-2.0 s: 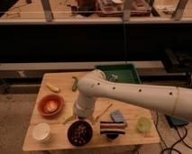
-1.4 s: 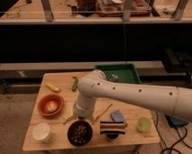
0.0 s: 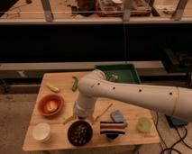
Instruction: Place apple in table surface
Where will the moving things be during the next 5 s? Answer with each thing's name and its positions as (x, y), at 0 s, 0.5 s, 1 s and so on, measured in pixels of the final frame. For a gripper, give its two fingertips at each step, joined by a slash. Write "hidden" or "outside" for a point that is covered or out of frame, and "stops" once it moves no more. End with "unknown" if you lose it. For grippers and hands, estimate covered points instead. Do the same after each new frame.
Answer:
robot's right gripper: (90, 124)/(64, 125) (88, 114)/(63, 116) (83, 94)/(59, 97) (69, 86)/(46, 92) (69, 86)/(46, 92) (59, 88)/(36, 94) (57, 89)/(33, 96) (56, 92)/(32, 99) (55, 97)/(32, 104) (55, 100)/(34, 107) (53, 102)/(37, 107)

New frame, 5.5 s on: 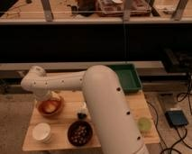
red-yellow apple: (52, 106) (52, 106) (51, 106) (51, 106) (49, 107) (47, 105) (51, 102) (61, 99) (70, 95) (73, 101) (69, 102)
robot's right gripper: (57, 100)/(36, 107) (57, 102)/(37, 110) (55, 104)/(40, 110) (55, 105)/(40, 110) (54, 106)/(39, 110) (51, 106)/(36, 108) (50, 105)/(35, 108) (60, 99)/(44, 101) (77, 97)/(62, 98) (79, 101)/(65, 102) (81, 102)/(62, 104)

